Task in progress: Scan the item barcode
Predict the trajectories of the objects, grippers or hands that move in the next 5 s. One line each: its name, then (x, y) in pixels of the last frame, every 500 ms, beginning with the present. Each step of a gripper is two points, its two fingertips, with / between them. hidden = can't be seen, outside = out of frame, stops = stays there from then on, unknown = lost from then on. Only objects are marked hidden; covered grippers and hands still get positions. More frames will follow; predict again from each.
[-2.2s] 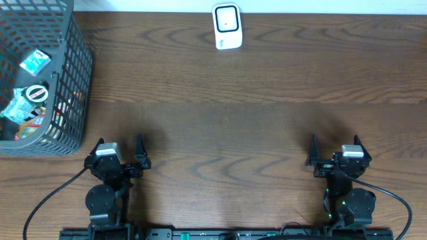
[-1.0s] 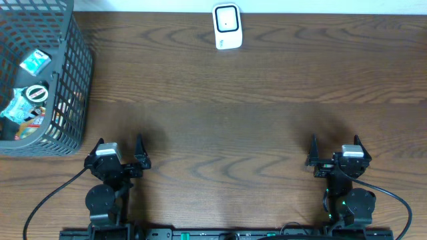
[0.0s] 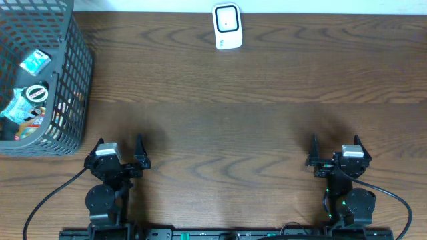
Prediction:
robot's left gripper: (104, 139)/(140, 136) (104, 139)/(140, 136) (120, 137)/(151, 136) (139, 138)/(160, 138) (122, 122)/(150, 133) (117, 104)/(151, 102) (114, 95)/(151, 92) (108, 98)/(144, 92) (125, 107)/(160, 104) (140, 116)/(174, 116) (140, 116)/(174, 116)

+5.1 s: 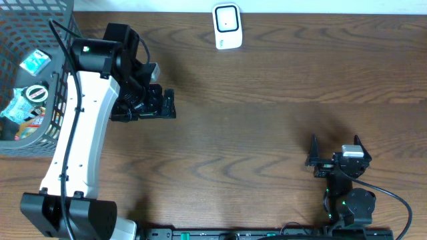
robot's left gripper: (140, 117)/(174, 116) (140, 117)/(174, 117) (140, 117)/(174, 117) (144, 115)/(176, 115) (127, 101)/(161, 96) (32, 25)/(80, 11) outside/(2, 51) (13, 109)/(38, 82) (44, 132)/(67, 109) (47, 137)/(70, 114) (55, 130)/(56, 129)

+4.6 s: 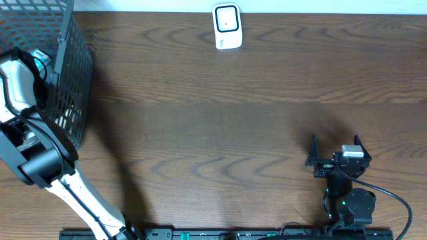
colorful snack bag: (41, 123) (41, 121) (5, 71) (120, 46) (183, 67) (204, 87) (205, 98) (206, 110) stops
robot's left gripper: (50, 137)/(69, 118) (52, 125)/(53, 124) outside (118, 31)/(120, 30) (208, 73)/(209, 73) (191, 90)/(211, 95) (182, 66)/(195, 67) (16, 23)/(40, 3) outside/(16, 63) (22, 97)/(40, 80) (22, 98)/(40, 82)

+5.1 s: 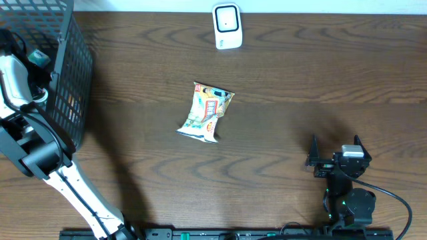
teal wrapped packet: hidden hidden (21, 103) (21, 103) hidden hidden hidden hidden (13, 79) (13, 32) (132, 46)
dark green item with round white label: (37, 93) (40, 91) (43, 89) (43, 89) (44, 88) (50, 82) (53, 79) (53, 79) (53, 79) (53, 79) hidden
robot's left gripper: (24, 100)/(42, 84) (33, 92)/(38, 88) (20, 87)/(36, 71) (14, 116)/(33, 102) (6, 126)/(32, 113) (23, 98)/(50, 93) (13, 105)/(41, 100) (27, 106)/(33, 105) (2, 66)/(4, 65) outside (141, 37)/(144, 37)

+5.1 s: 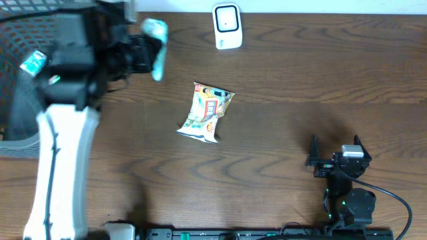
teal wrapped packet: (156, 49) (166, 77) (168, 100) (171, 103) stops
small orange tissue pack: hidden (71, 106) (71, 106) (71, 106) (71, 106) (71, 106) (71, 106) (71, 106) (70, 108) (67, 112) (21, 56)
robot's left gripper: (158, 44)/(161, 44) (170, 70)/(172, 70) (171, 98)/(175, 98) (173, 86)/(195, 82) (41, 8)/outside outside/(6, 41) (30, 95)/(51, 71) (52, 119)/(72, 98) (65, 119)/(74, 109) (64, 111)/(67, 109) outside

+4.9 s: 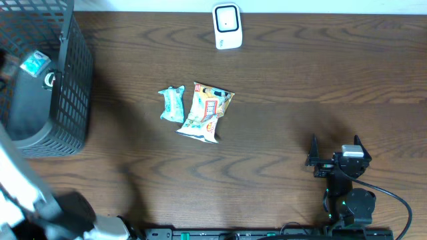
small orange tissue pack: (9, 67) (72, 15) (173, 39) (209, 68) (244, 97) stops
robot's left gripper: outside (58, 6)/(62, 2) (171, 34)/(176, 34) (233, 80)/(237, 81) (234, 90)/(252, 92) (208, 42)/(231, 42) outside outside/(9, 34) (10, 58)/(36, 52) (20, 62)/(45, 61) (17, 56)/(42, 57)

